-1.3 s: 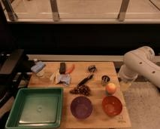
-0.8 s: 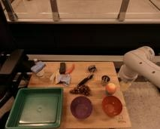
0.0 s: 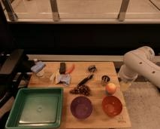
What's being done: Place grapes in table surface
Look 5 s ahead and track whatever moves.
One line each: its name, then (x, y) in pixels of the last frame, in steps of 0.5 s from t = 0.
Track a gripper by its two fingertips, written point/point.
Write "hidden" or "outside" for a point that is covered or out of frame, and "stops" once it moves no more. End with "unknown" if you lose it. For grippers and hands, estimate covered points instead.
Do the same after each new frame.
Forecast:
bunch of dark purple grapes: (81, 90) (81, 90) (81, 90) (81, 90) (81, 90) (81, 90) (81, 90) (81, 90) (80, 91) (83, 91) (88, 89)
robot's right gripper: (123, 91)/(119, 77) (123, 92)/(119, 77) (123, 92)/(119, 77) (117, 88)/(113, 74) (102, 88)/(97, 74) (101, 89)/(96, 75) (97, 90)/(93, 77) (92, 92)/(88, 80) (87, 95)/(84, 84) (87, 92)/(86, 89) (92, 87)/(92, 86)

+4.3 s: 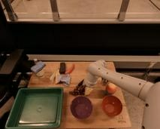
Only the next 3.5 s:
bunch of dark purple grapes: (80, 91) (86, 90) (91, 87) (93, 79) (95, 72) (93, 80) (89, 87) (87, 90)
robot's right gripper: (86, 94)/(84, 88) (90, 89)/(90, 89) (94, 83)/(94, 82) (98, 72)/(98, 71) (98, 67)/(98, 66) (95, 75)/(95, 74) (91, 86)/(90, 80) (90, 92)/(88, 80)

